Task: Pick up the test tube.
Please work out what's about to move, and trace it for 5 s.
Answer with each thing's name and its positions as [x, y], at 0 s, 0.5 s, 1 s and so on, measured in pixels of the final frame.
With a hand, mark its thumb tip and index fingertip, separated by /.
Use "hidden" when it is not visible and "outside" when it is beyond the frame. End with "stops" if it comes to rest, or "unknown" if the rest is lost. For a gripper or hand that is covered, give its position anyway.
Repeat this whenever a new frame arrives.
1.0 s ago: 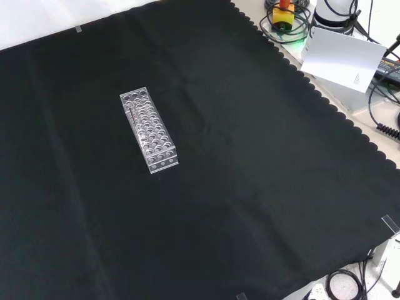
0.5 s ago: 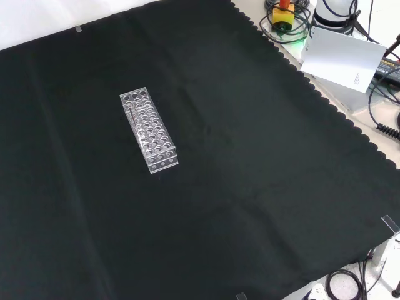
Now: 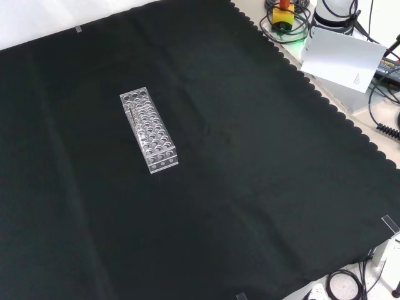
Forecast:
white robot hand: outside outside outside [155, 33]/[100, 23] [146, 64]/[94, 61] [142, 82]/[93, 83] [138, 102]/[91, 109] [144, 107]/[104, 117] [145, 109]/[112, 118] [146, 110]/[120, 119] [145, 112]/[127, 119]

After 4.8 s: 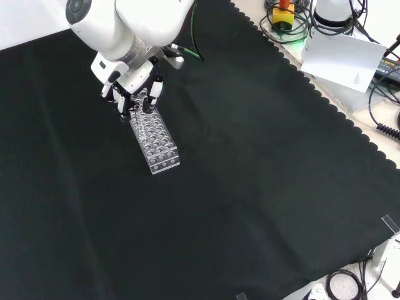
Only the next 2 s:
clear test tube: [139, 123] [138, 124] [137, 123] [134, 119] [132, 104]
white robot hand: [147, 111]/[125, 120] [143, 112]/[129, 119] [141, 112]/[127, 118] [139, 107]/[123, 112] [138, 91]/[122, 96]

